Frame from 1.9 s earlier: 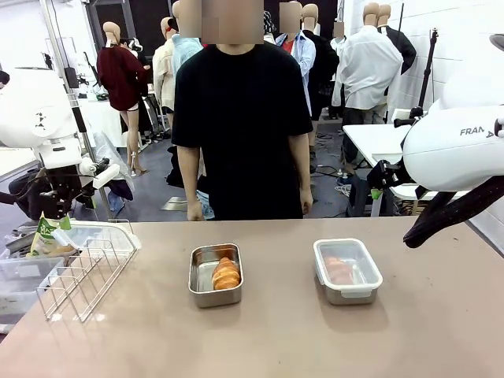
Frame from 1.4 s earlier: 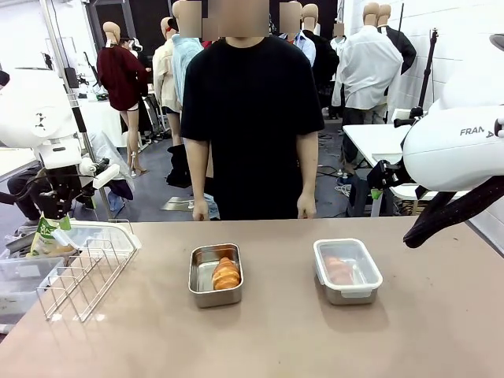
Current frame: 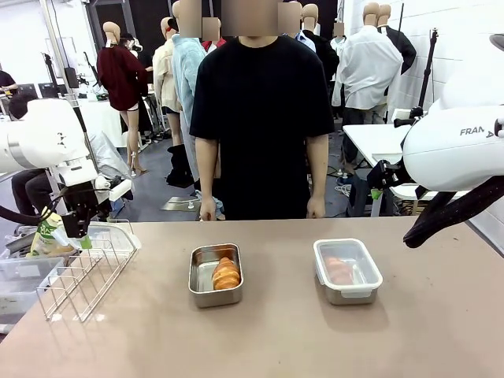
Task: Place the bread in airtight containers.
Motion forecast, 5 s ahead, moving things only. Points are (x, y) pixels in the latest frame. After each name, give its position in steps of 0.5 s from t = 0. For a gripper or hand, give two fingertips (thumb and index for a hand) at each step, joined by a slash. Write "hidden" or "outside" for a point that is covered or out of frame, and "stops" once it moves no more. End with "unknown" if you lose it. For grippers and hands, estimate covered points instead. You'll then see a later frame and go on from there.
clear plastic lid with white rim: (94, 241) (94, 238) (93, 235) (91, 233) (77, 213) (81, 204) (94, 195) (145, 164) (191, 139) (212, 140) (233, 141)
robot's left gripper: (86, 248)/(105, 231) (92, 244)/(102, 235) (99, 237)/(101, 235) (98, 234)/(99, 233) (82, 213)/(83, 211) (75, 200)/(77, 199) (93, 194)/(95, 192) (143, 165)/(144, 163) (186, 137)/(188, 134) (238, 140)/(240, 138) (247, 142)/(249, 139)

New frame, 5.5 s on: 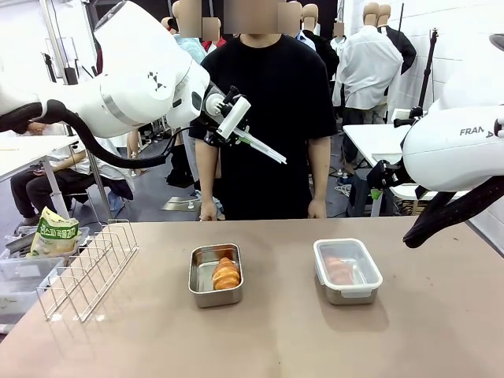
hand on the left: (215, 219)/(210, 224) (226, 195)/(223, 201) (228, 156)/(228, 165) (224, 126)/(229, 138) (224, 126)/(229, 138) (224, 126)/(230, 138) (227, 125)/(234, 138) (229, 124)/(239, 139) (231, 124)/(240, 140) (233, 124)/(241, 140) (239, 123)/(242, 143)
hand on the right: (310, 217)/(314, 220) (302, 204)/(306, 208) (286, 172)/(289, 181) (273, 146)/(275, 159) (272, 146)/(275, 159) (272, 146)/(275, 159) (274, 147)/(276, 160) (276, 148)/(277, 161) (276, 147)/(278, 161) stops
robot's left gripper: (249, 142)/(251, 139) (249, 142)/(250, 139) (249, 142)/(250, 139) (248, 141)/(250, 139) (248, 141)/(250, 139) (248, 141)/(250, 138) (245, 143)/(253, 133) (233, 146)/(251, 122) (231, 148)/(254, 117) stops

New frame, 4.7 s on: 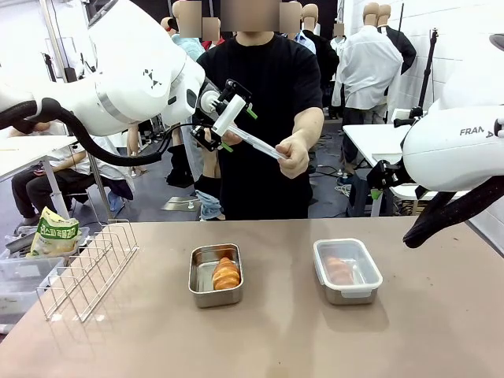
clear plastic lid with white rim: (257, 143) (251, 160) (221, 229) (215, 267) stops
hand on the left: (233, 124)/(241, 140) (232, 141)/(232, 160) (196, 224)/(188, 235) (191, 263)/(180, 275) (194, 261)/(183, 270) (194, 241)/(183, 250) (205, 223)/(212, 241) (206, 222)/(210, 235) (206, 218)/(201, 223) (210, 218)/(206, 223) (215, 218)/(210, 222)
hand on the right: (276, 146)/(279, 161) (273, 159)/(278, 174) (249, 221)/(256, 237) (240, 253)/(251, 271) (238, 256)/(247, 271) (230, 258)/(243, 273) (195, 274)/(211, 301) (219, 251)/(234, 277) (303, 205)/(312, 207) (307, 209)/(314, 211) (311, 213)/(317, 215)

